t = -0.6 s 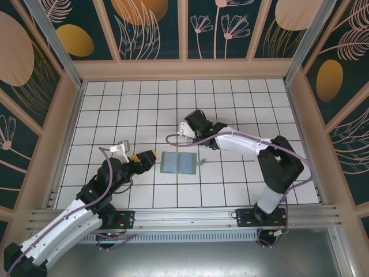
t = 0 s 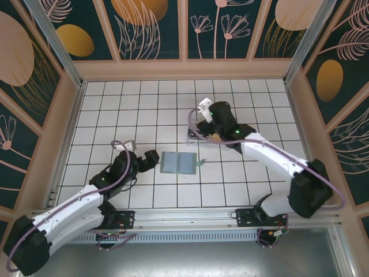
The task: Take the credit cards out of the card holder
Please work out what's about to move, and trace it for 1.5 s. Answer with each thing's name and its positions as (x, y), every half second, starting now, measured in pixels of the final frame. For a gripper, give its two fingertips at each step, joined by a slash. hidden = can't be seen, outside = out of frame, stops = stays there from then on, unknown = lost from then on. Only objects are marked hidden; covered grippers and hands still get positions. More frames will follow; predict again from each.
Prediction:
robot's left gripper: (139, 157)/(154, 150) (121, 142)/(139, 131) (86, 137)/(104, 124) (86, 136)/(105, 125)
robot's right gripper: (202, 118)/(218, 105) (238, 124)/(261, 125) (263, 125)/(282, 133) (252, 127)/(272, 131)

